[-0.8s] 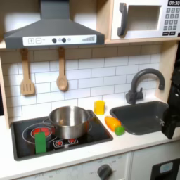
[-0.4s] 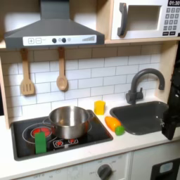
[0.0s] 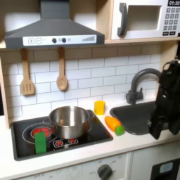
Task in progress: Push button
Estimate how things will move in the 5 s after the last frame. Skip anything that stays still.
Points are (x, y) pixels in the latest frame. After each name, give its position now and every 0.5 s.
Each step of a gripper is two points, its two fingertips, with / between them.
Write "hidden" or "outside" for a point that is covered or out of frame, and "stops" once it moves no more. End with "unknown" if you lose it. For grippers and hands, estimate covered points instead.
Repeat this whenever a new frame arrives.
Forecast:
gripper: (154, 136)/(169, 131) (140, 132)/(147, 129) (123, 124)/(123, 124) (107, 112)/(107, 112) (97, 93)/(97, 93) (89, 79)/(89, 79) (80, 69)/(80, 69) (75, 57)/(75, 57) (70, 48)/(70, 48) (66, 43)/(66, 43) (64, 42)/(64, 42)

